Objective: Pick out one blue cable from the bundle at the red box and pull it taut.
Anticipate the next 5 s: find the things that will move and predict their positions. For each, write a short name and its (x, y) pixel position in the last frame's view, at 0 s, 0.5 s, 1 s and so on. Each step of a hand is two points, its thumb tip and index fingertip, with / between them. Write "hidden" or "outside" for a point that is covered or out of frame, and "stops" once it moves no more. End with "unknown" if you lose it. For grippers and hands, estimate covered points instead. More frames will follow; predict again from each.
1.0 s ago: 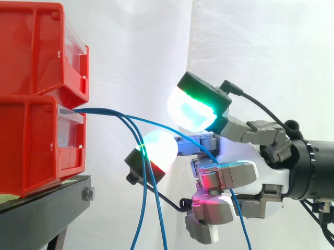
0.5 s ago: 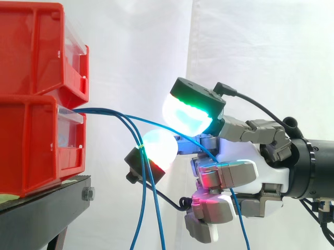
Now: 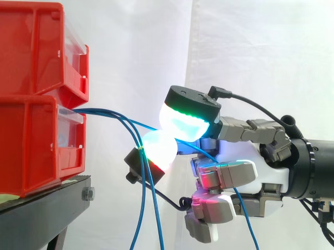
blue cable: (194, 147) (193, 142) (191, 142) (191, 144) (189, 144) (190, 146) (192, 146) (203, 138) (220, 131) (219, 132) (214, 129)
five-fingered robot hand: (174, 126)/(161, 145) (176, 109)/(160, 145) (173, 121)/(162, 146) (174, 125)/(163, 146) (176, 124)/(163, 147) (178, 125)/(164, 148) (178, 127)/(166, 146) (187, 119)/(176, 138) (197, 113)/(189, 133) (194, 114)/(185, 133) (193, 111)/(183, 130)

